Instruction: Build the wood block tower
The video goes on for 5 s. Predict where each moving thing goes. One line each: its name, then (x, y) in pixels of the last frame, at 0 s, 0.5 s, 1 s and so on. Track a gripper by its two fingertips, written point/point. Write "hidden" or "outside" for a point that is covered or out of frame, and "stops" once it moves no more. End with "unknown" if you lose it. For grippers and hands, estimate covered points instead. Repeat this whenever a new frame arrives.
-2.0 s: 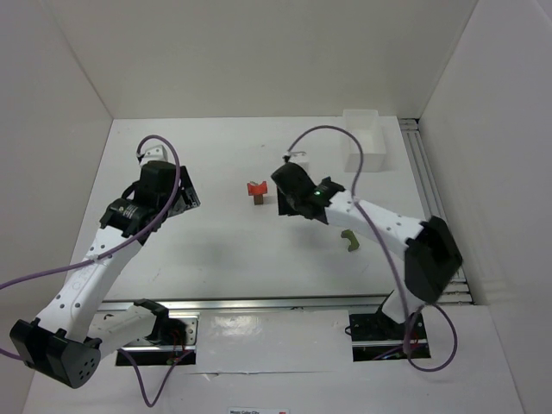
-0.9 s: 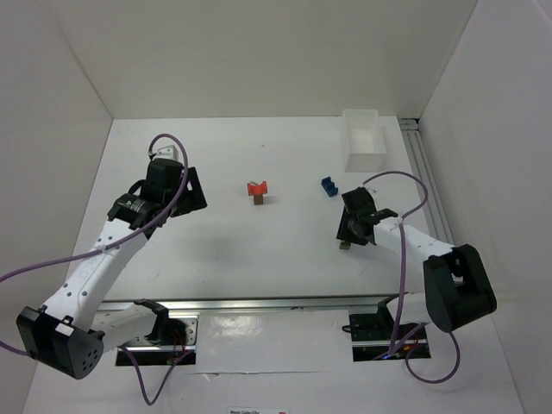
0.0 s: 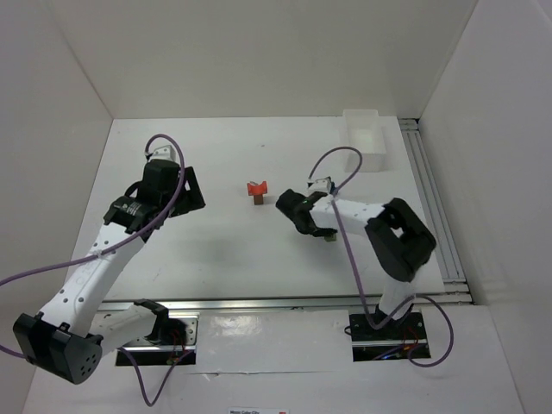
green arch block: (330, 234) (325, 238) (323, 239) (323, 239) (321, 239) (313, 239) (304, 239) stops
robot's right gripper: (333, 229)/(335, 229) (328, 234)/(330, 233) (314, 239)/(326, 235) (302, 228)/(331, 226) (307, 231)/(335, 235) (285, 240)/(311, 241) (289, 224)/(316, 221) (287, 229)/(312, 225) (279, 238)/(303, 231) (288, 226)/(313, 219) (286, 237)/(310, 231)

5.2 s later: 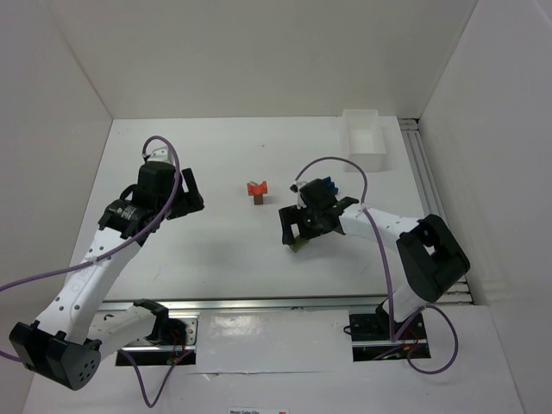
green arch block: (299, 242) hidden hidden (288, 225) (273, 186) (261, 175) (260, 177) (259, 178) stops
robot's right gripper: (283, 242)/(307, 235) (281, 252)/(303, 241) (285, 247)/(304, 238) (279, 225)/(298, 219) (263, 188)/(284, 188) (252, 174)/(273, 174) (252, 176)/(272, 176) (249, 176)/(270, 176) stops

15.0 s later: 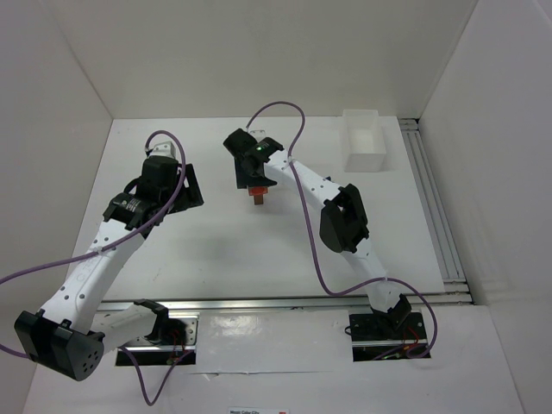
robot's right gripper: (247, 187)/(268, 185) (247, 187)/(269, 185) (245, 187)/(272, 184) (244, 187)/(272, 184) (247, 160)/(277, 158) (313, 175)/(321, 176) (279, 198)/(284, 198) (270, 194)/(274, 194) (267, 192)/(271, 192) (267, 189)/(271, 189) (280, 193)/(285, 193)

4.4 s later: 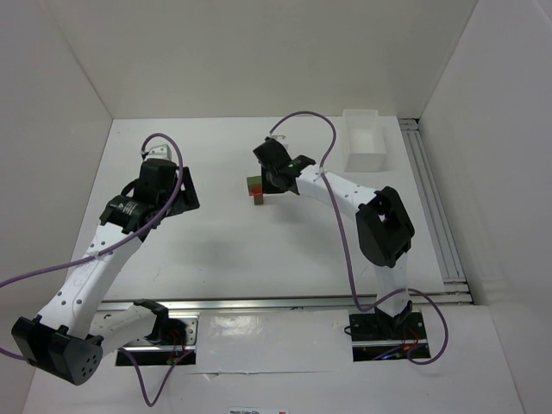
blue notched block: hidden hidden (329, 186) (329, 186) (329, 186) (329, 186) (329, 186) (330, 187) (328, 188) (319, 202) (315, 214)
robot's right gripper: (266, 189)/(270, 189) (270, 191)/(274, 191) (326, 180)/(353, 186) (320, 178)/(344, 190) (324, 172)/(345, 188) (323, 177)/(342, 193) (323, 174)/(341, 189) (325, 178)/(342, 193) (326, 180)/(340, 191) (312, 190)/(331, 194) (305, 214)/(326, 214)

